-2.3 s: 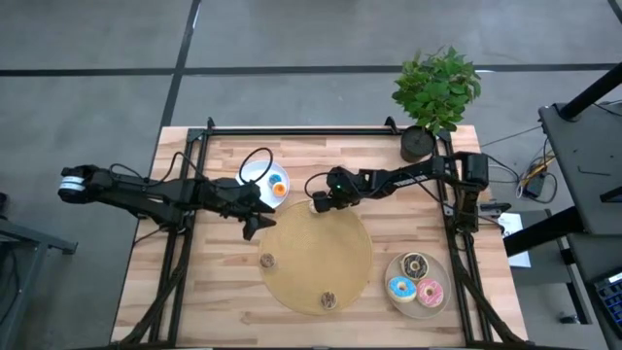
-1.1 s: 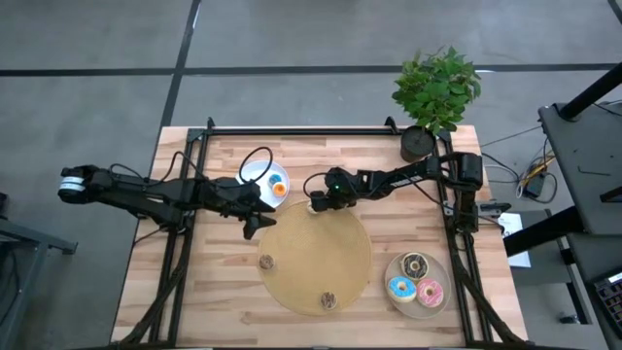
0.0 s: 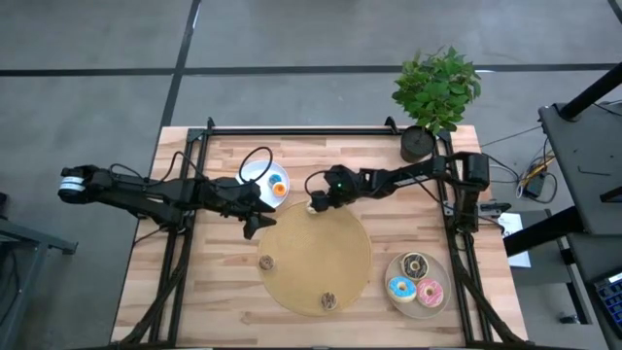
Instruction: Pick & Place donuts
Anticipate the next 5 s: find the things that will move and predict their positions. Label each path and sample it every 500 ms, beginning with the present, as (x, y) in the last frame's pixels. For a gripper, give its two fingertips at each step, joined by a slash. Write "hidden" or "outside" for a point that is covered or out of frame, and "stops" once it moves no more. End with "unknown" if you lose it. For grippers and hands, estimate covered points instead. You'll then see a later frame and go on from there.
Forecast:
small chocolate-glazed donut: (328, 300) (328, 300) (328, 300) (328, 300) (328, 300) (328, 301) (321, 304) (321, 305) (321, 306) (321, 306) (315, 297)
robot's right gripper: (310, 206)/(319, 204) (318, 211)/(325, 207) (332, 249)/(335, 241) (339, 280)/(340, 270) (330, 294)/(334, 286) (328, 305)/(333, 297) (320, 310)/(326, 302) stops

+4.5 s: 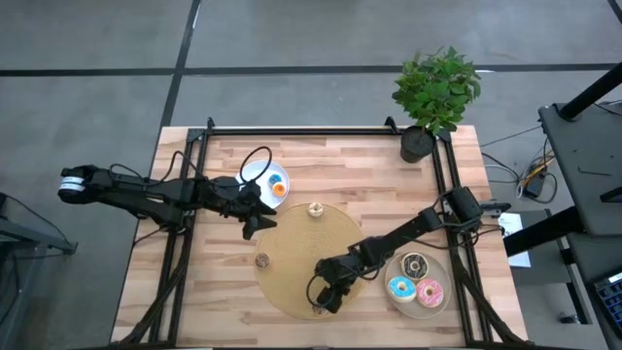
small chocolate-glazed donut: (321, 306) (315, 297) (310, 287) (303, 272) (293, 234) (284, 197) (279, 186) (274, 174) (269, 162) (266, 165) (264, 166)
robot's left gripper: (276, 214)/(278, 224) (276, 214)/(278, 224) (278, 216)/(278, 226) (270, 203)/(267, 216) (259, 200)/(256, 213) (254, 196)/(251, 209) (254, 192)/(251, 206) (253, 185)/(252, 199) stops
robot's right gripper: (323, 306)/(325, 304) (323, 306)/(324, 304) (316, 297)/(317, 295) (308, 274)/(310, 273) (297, 237)/(298, 236) (289, 199)/(291, 199) (293, 167)/(294, 167) (290, 163)/(292, 163) (274, 163)/(275, 162) (268, 164)/(270, 164) (269, 167)/(271, 167)

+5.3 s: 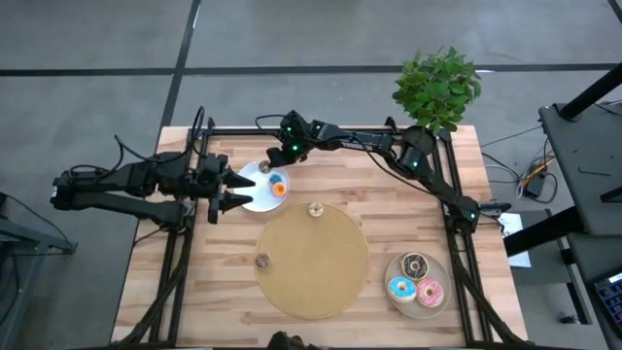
robot's left gripper: (255, 185)/(254, 198) (256, 185)/(255, 198) (256, 185)/(255, 198) (256, 186)/(255, 198) (256, 186)/(255, 198) (256, 186)/(255, 198) (256, 186)/(255, 198) (256, 186)/(255, 198) (256, 187)/(255, 199) (261, 190)/(261, 202) (277, 190)/(277, 204)
robot's right gripper: (269, 167)/(271, 167) (267, 173)/(269, 173) (268, 170)/(270, 170) (268, 170)/(270, 169) (266, 169)/(271, 169) (265, 171)/(271, 171) (270, 184)/(273, 182) (298, 196)/(300, 194) (324, 205)/(325, 202) (338, 213)/(339, 211) (363, 204)/(364, 202)

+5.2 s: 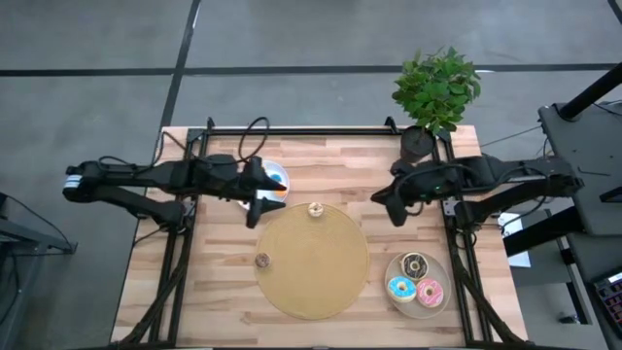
robot's left gripper: (286, 190)/(286, 204) (303, 186)/(305, 199) (319, 189)/(321, 202) (314, 201)/(316, 214) (313, 207)/(310, 220) stops
robot's right gripper: (370, 200)/(371, 198) (388, 201)/(388, 201) (398, 202)/(398, 202) stops

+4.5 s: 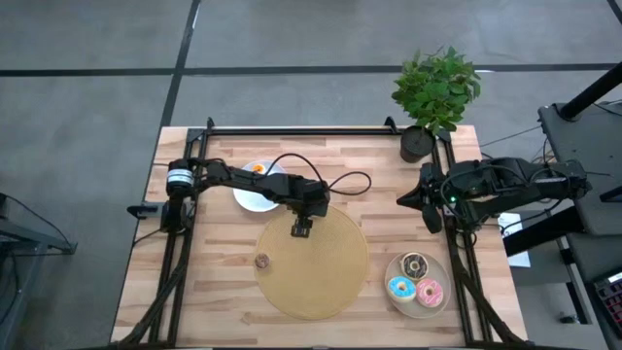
robot's left gripper: (315, 211)/(312, 223) (316, 211)/(313, 223) (315, 212)/(313, 223) (315, 213)/(314, 220) (314, 209)/(313, 217) (313, 209)/(312, 217) (313, 210)/(312, 215) (318, 207)/(317, 212) (312, 203)/(312, 208) (299, 199)/(298, 204) (277, 195)/(278, 199)

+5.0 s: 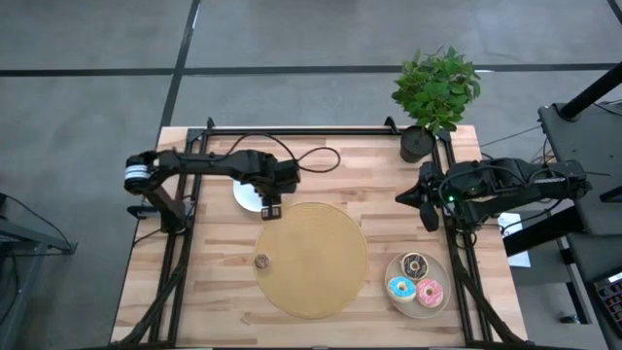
robot's left gripper: (277, 195)/(278, 199) (258, 194)/(259, 199) (256, 186)/(258, 190) (257, 183)/(258, 187) (256, 186)/(260, 195) (259, 180)/(263, 190) (266, 180)/(271, 188) (258, 184)/(262, 193) (266, 184)/(269, 193) (268, 184)/(271, 194) (271, 180)/(273, 189)
robot's right gripper: (395, 200)/(395, 200) (395, 200)/(395, 200) (395, 200)/(395, 200) (395, 198)/(395, 198) (395, 198)/(395, 198) (395, 198)/(395, 198) (395, 198)/(395, 198) (395, 198)/(395, 198) (394, 199)/(394, 199) (371, 202)/(371, 202) (344, 187)/(344, 187)

